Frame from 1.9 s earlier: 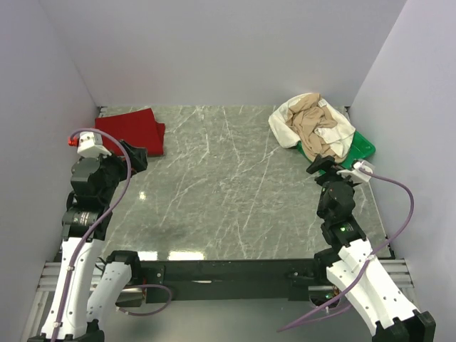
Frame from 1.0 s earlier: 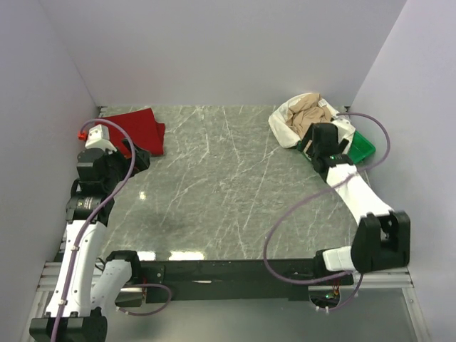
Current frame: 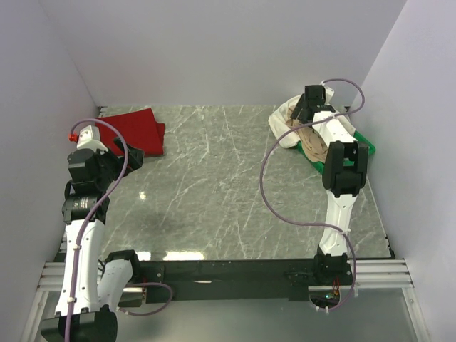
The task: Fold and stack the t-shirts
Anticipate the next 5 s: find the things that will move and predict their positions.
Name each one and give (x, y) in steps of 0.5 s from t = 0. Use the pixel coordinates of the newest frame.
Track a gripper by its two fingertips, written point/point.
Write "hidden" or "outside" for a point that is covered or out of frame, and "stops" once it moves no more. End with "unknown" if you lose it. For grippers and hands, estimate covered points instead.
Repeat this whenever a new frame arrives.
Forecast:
tan t-shirt: (311, 126) (313, 128) (316, 128) (318, 118) (330, 111) (293, 106) (260, 118) (247, 177) stops
robot's left gripper: (121, 162)/(141, 151) (120, 162)/(141, 151) (120, 162)/(141, 151) (120, 162)/(141, 151) (121, 161)/(141, 151) (121, 161)/(142, 151) (123, 161)/(143, 151) (161, 168)/(179, 161) (192, 177)/(206, 173) (193, 176)/(207, 174) (195, 181)/(204, 179)
robot's right gripper: (297, 117)/(315, 125) (300, 123)/(306, 127) (313, 108)/(313, 108) (337, 84)/(337, 84) (359, 64)/(359, 64) (319, 51)/(319, 51) (276, 74)/(295, 77) (261, 156)/(279, 160) (262, 157)/(280, 160) (257, 157)/(274, 160) (257, 158)/(274, 161)

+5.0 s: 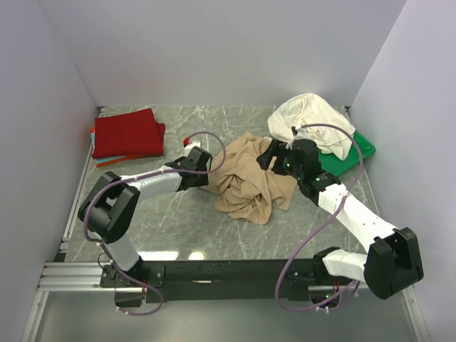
tan t-shirt: (247, 177) (247, 177) (247, 177) (248, 174) (228, 162) (227, 167) (221, 163) (228, 149) (216, 155) (210, 159) (210, 159)
robot's left gripper: (195, 181)/(204, 180) (197, 183)/(204, 182) (202, 183)/(202, 183) (203, 152)/(203, 152) (161, 116)/(161, 116) (159, 120)/(159, 120) (153, 115)/(153, 115) (120, 100)/(120, 100) (132, 153)/(132, 153) stops
robot's right gripper: (257, 158)/(274, 161) (257, 158)/(274, 161) (257, 159)/(274, 163) (257, 160)/(273, 163) (250, 185)/(265, 186) (243, 201)/(257, 201) (254, 183)/(254, 183) (264, 125)/(265, 125) (263, 187)/(275, 186) (272, 196)/(284, 197) (273, 198)/(283, 200)

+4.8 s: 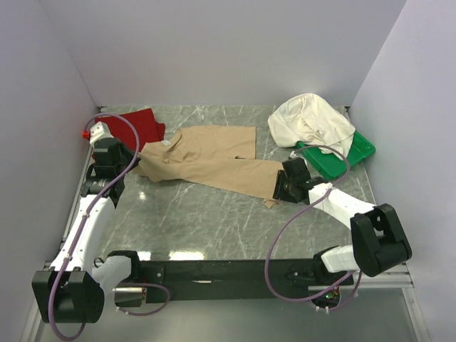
tan t-shirt: (210, 159) (210, 159) (211, 160) (212, 160) (209, 155) (206, 147) (201, 160) (209, 158) (199, 133) (200, 155) (216, 193)
robot's left gripper: (135, 153)/(135, 153) (135, 153)/(135, 153) (135, 153)/(135, 153) (136, 153)/(136, 153) (133, 134)/(133, 134) (90, 88)/(90, 88) (51, 69)/(51, 69) (137, 72)/(137, 72) (91, 61)/(91, 61) (33, 73)/(33, 73) (136, 54)/(136, 54)
robot's right gripper: (273, 196)/(283, 197) (274, 200)/(284, 202) (278, 201)/(280, 201) (285, 195)/(287, 195) (285, 158)/(285, 158) (310, 115)/(310, 115) (332, 101)/(332, 101) (295, 94)/(295, 94) (324, 88)/(324, 88) (369, 91)/(369, 91) (314, 96)/(314, 96)

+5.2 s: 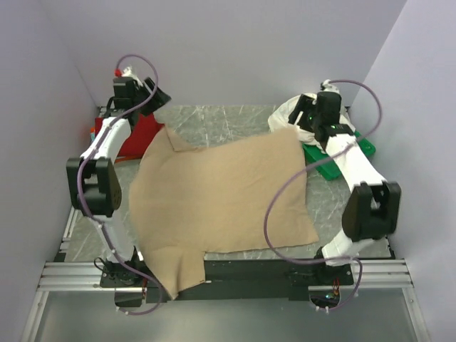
tan t-shirt: (216, 200) (212, 202) (212, 202) (212, 202) (212, 197) (212, 193) (212, 193) (212, 192) (215, 187) (217, 178) (217, 175)
robot's left gripper: (158, 104)/(169, 96) (156, 131)/(172, 122) (153, 171)/(170, 161) (159, 179)/(174, 169) (161, 169)/(176, 160) (163, 163)/(178, 154) (156, 165)/(172, 155) (159, 187)/(175, 176) (164, 172)/(180, 162) (167, 160)/(183, 151) (166, 157)/(183, 149)
robot's right gripper: (290, 115)/(308, 121) (271, 124)/(290, 128) (249, 164)/(265, 167) (253, 172)/(268, 176) (259, 166)/(273, 171) (262, 163)/(275, 168) (249, 170)/(264, 172) (250, 181)/(265, 184) (255, 172)/(269, 176) (258, 161)/(271, 166) (259, 157)/(272, 162)

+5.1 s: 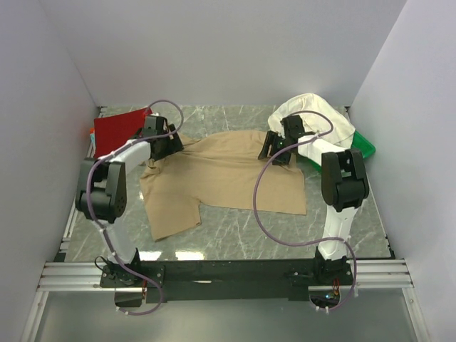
robot's left gripper: (165, 156)/(182, 148) (163, 171)/(181, 163) (165, 172)/(182, 165) (166, 162)/(183, 154) (159, 166)/(177, 158) (146, 199)/(160, 190) (150, 219)/(161, 211) (151, 225)/(159, 219) (152, 226)/(158, 221) (156, 224)/(157, 223) (159, 218)/(159, 218)
robot's right gripper: (259, 157)/(273, 162) (258, 169)/(271, 174) (258, 172)/(271, 176) (259, 165)/(272, 170) (261, 162)/(275, 167) (265, 162)/(279, 166) (266, 162)/(279, 167) (266, 163)/(279, 168) (266, 164)/(280, 168) (267, 163)/(281, 168) (271, 163)/(284, 168)

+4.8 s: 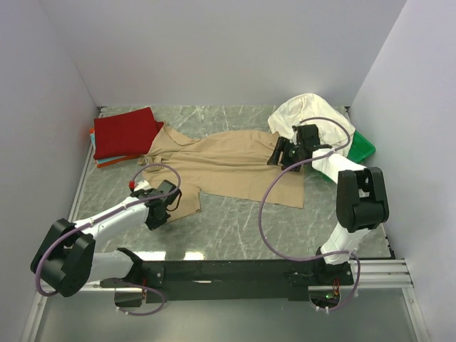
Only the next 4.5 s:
robot's left gripper: (157, 223)/(157, 223) (162, 210)/(162, 210) (165, 201)/(165, 201) (168, 199)/(168, 199) (168, 198)/(168, 198) (168, 198)/(168, 198) (164, 192)/(164, 192) (153, 193)/(153, 193) (148, 202)/(148, 202) (167, 187)/(167, 187)
robot's right gripper: (268, 163)/(282, 167) (276, 171)/(291, 176) (289, 192)/(305, 197) (293, 201)/(308, 208) (296, 204)/(307, 209) (301, 206)/(301, 206) (298, 202)/(298, 202) (299, 203)/(299, 203) (300, 205)/(300, 205) (295, 204)/(295, 204)

